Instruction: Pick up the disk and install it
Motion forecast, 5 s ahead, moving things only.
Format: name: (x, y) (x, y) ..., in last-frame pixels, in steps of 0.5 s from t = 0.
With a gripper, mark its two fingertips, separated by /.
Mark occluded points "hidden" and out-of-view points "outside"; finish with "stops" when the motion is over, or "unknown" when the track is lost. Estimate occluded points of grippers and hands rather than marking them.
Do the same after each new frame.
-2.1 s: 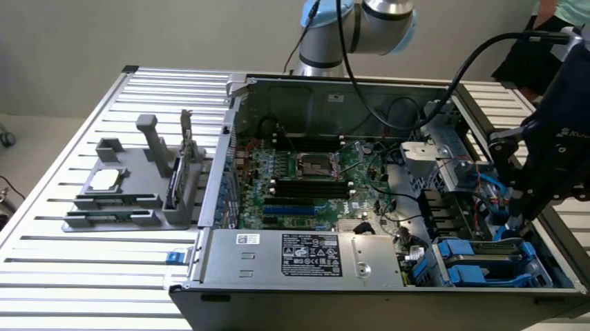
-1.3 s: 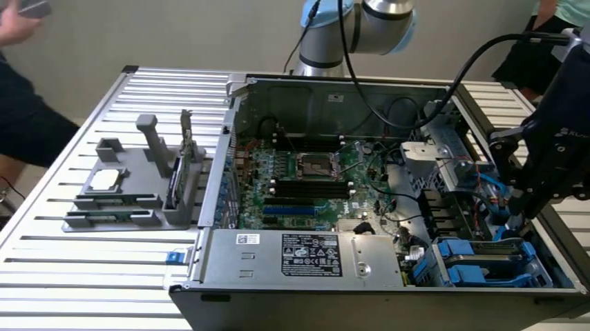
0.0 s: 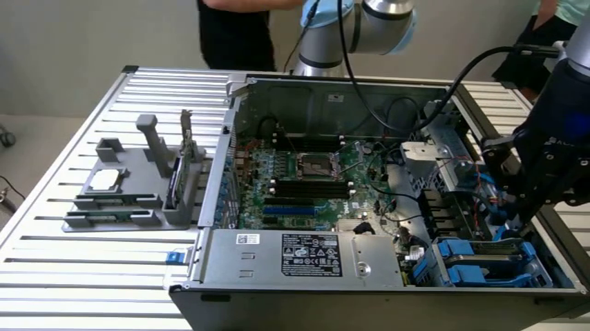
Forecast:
gripper: (517, 221)/(506, 218) (516, 225)/(504, 222) (518, 230)/(500, 225) (524, 234)/(494, 227) (523, 235)/(493, 228) (521, 235)/(490, 228) (521, 237)/(491, 229) (521, 238)/(491, 230) (521, 239)/(492, 230) (518, 240)/(496, 233) (516, 240)/(502, 236)

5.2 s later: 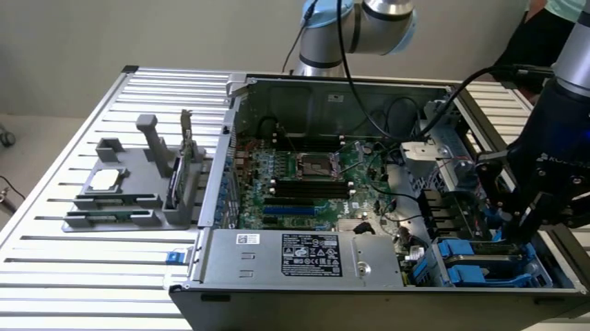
gripper: (516, 241)/(503, 237) (516, 243)/(503, 239) (516, 243)/(503, 239) (514, 244)/(501, 239) (512, 244)/(499, 238) (512, 245)/(499, 239) (512, 247)/(499, 241) (514, 247)/(501, 241) (522, 244)/(509, 238) (528, 239)/(514, 232) (525, 235)/(512, 228)

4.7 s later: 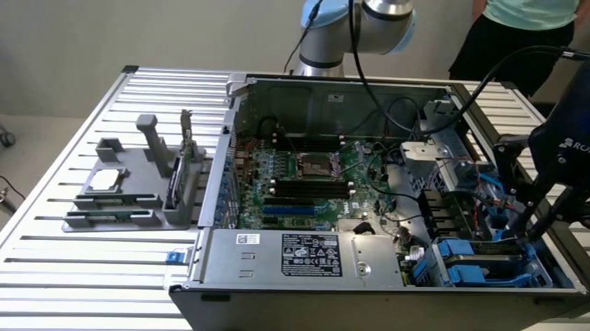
gripper: (527, 237)/(514, 231) (524, 234)/(511, 227) (521, 232)/(509, 225) (521, 231)/(509, 224) (530, 234)/(518, 226) (539, 240)/(526, 232) (538, 243)/(525, 234) (536, 243)/(523, 235) (534, 245)/(522, 236) (532, 247)/(520, 238) (529, 248)/(518, 239)

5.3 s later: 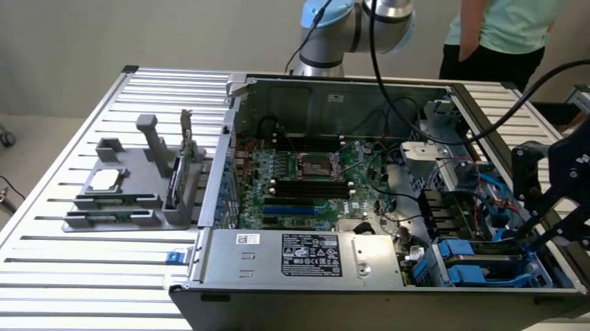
gripper: (528, 249)/(517, 239) (525, 249)/(515, 239) (523, 249)/(513, 239) (520, 250)/(511, 240) (518, 250)/(509, 240) (520, 255)/(506, 239) (518, 254)/(505, 238) (517, 256)/(504, 239) (515, 256)/(503, 239) (512, 254)/(501, 238) (510, 252)/(499, 235)

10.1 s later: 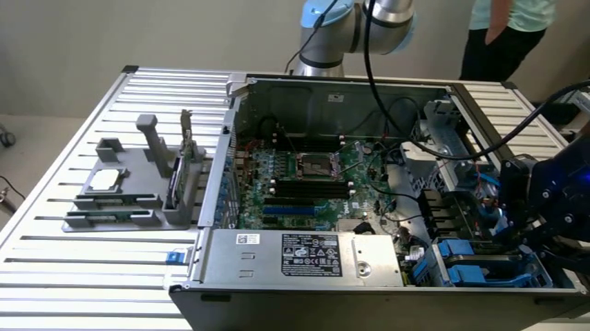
gripper: (501, 249)/(497, 244) (500, 255)/(496, 250) (496, 257)/(492, 252) (491, 252)/(487, 246) (485, 241)/(482, 236) (487, 238)/(483, 233) (487, 238)/(484, 232) (487, 237)/(484, 232) (487, 238)/(484, 233) (489, 240)/(486, 235) (493, 243)/(491, 237)

